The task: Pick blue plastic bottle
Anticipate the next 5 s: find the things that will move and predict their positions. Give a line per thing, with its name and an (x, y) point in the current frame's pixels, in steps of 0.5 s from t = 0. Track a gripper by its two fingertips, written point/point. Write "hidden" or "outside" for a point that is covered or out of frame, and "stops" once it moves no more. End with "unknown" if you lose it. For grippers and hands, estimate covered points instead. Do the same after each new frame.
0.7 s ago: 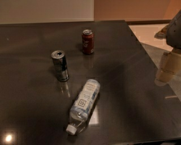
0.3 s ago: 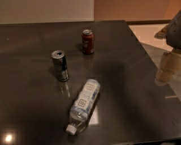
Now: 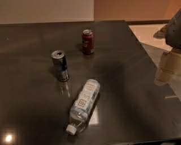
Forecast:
clear plastic bottle with blue label: (84, 105) (84, 105) (84, 105) (84, 105) (84, 105) (84, 105) (84, 104) (85, 103) (85, 102) (91, 89) (93, 75)
robot gripper: (154, 37)/(158, 85) (136, 37)/(145, 84) (114, 40)/(132, 86) (95, 50)/(123, 92) (81, 61)/(114, 101) (74, 73)/(110, 107) (75, 80)/(107, 107) (79, 84)/(103, 104) (84, 88)/(100, 101) (90, 77)/(106, 91) (92, 63)/(109, 79)

